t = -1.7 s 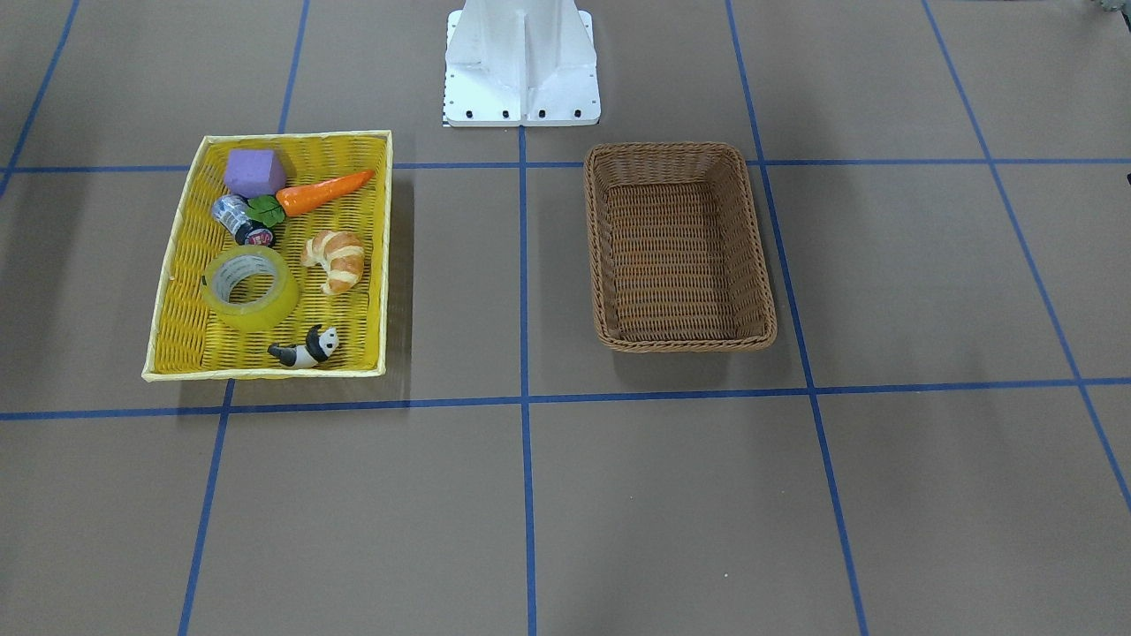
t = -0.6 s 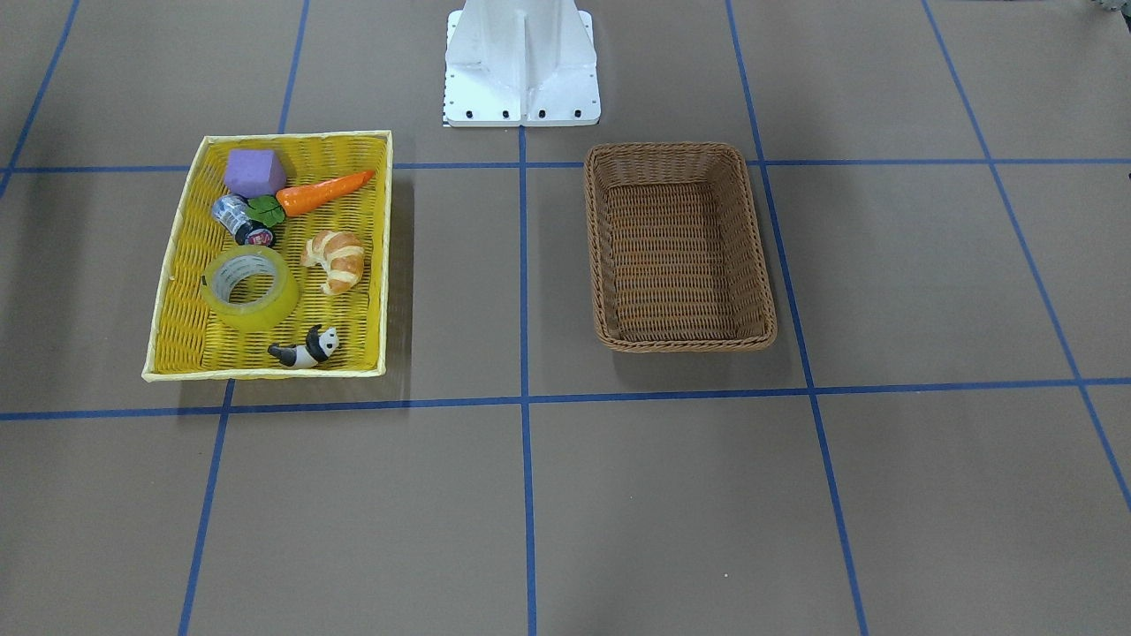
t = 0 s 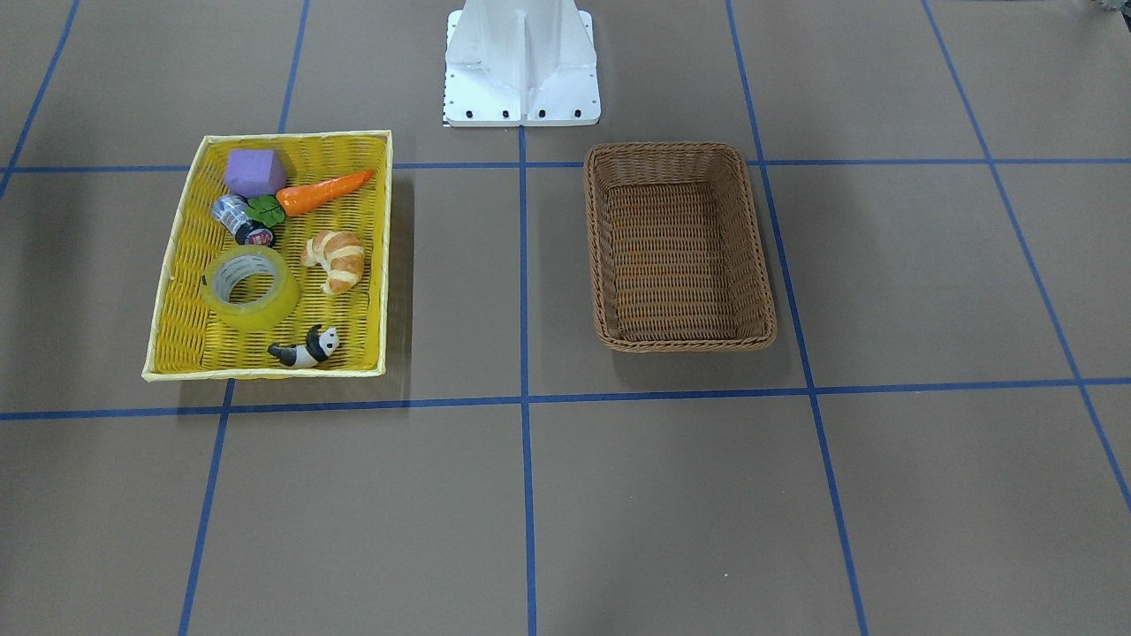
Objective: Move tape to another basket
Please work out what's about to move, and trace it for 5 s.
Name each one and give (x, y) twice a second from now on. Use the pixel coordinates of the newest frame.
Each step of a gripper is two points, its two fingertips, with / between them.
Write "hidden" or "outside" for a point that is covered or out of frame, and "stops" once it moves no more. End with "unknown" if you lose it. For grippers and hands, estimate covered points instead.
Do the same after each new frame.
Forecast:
yellow tape roll: (251, 288) (251, 288) (251, 288) (251, 288) (251, 288) (247, 290) (239, 295) (292, 299) (369, 302) (439, 289) (499, 253)
robot's left gripper: outside outside outside/(1084, 234) outside/(1077, 237) outside/(1077, 240) outside/(1077, 240) outside/(1077, 240) outside/(1061, 240) (1003, 277)/(935, 232) (795, 229)/(742, 171) (652, 203)/(603, 143)
robot's right gripper: outside outside (118, 284)/(42, 332) (215, 285)/(150, 326) (246, 284)/(191, 320) (243, 296)/(218, 313) (204, 312)/(189, 321) (190, 334)/(172, 343) (309, 340)/(290, 349) (429, 304)/(411, 314) (533, 253)/(517, 265)

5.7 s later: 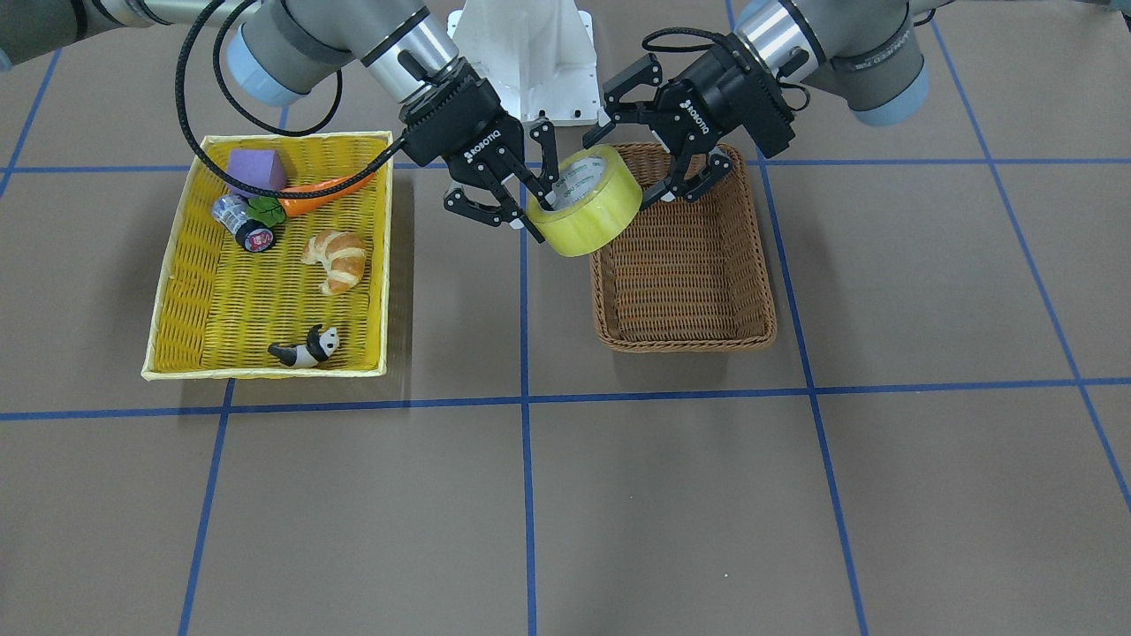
yellow tape roll: (585, 201) (590, 201) (595, 201) (602, 205) (621, 229) (640, 253) (656, 271) (662, 274) (668, 277) (677, 286) (682, 291)
robot's left gripper: (633, 201)/(586, 145) (616, 195)/(588, 162) (623, 201)/(594, 169) (628, 199)/(606, 176) (659, 229)/(647, 215) (662, 249)/(650, 236) (674, 271)/(660, 260) (673, 271)/(655, 257) (708, 275)/(676, 247) (783, 300)/(745, 266) (936, 341)/(879, 314)
robot's right gripper: (561, 223)/(545, 235) (570, 202)/(534, 231) (524, 174)/(464, 227) (344, 287)/(264, 323) (7, 389)/outside outside outside outside outside outside outside

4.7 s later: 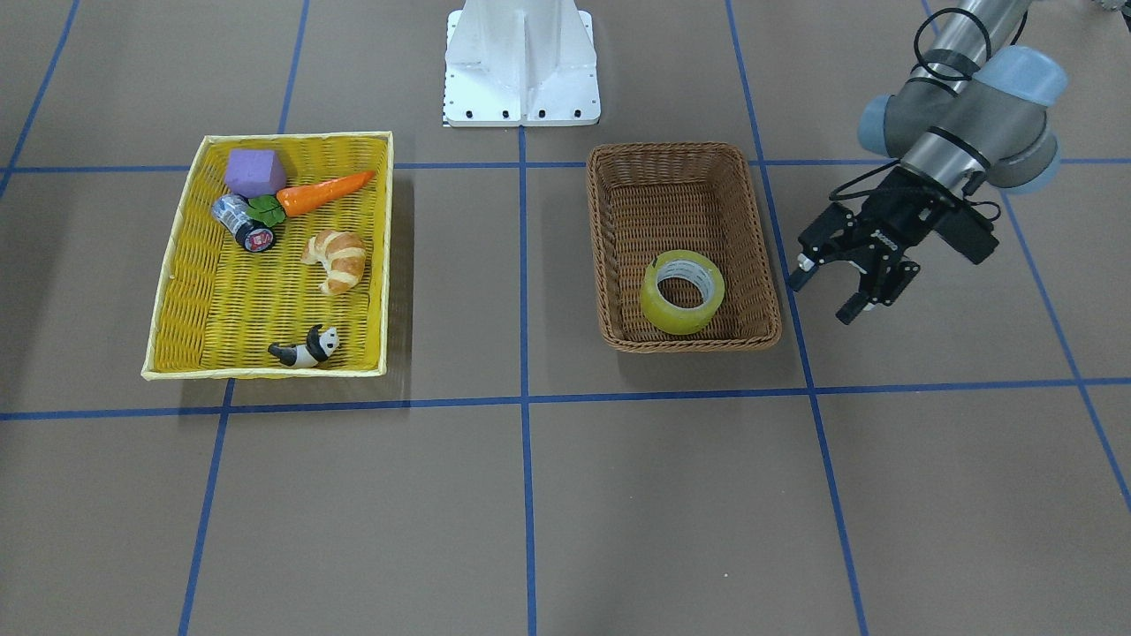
robot's left gripper: (837, 320)/(792, 288) (1024, 344)/(959, 319) outside outside outside outside outside outside stops

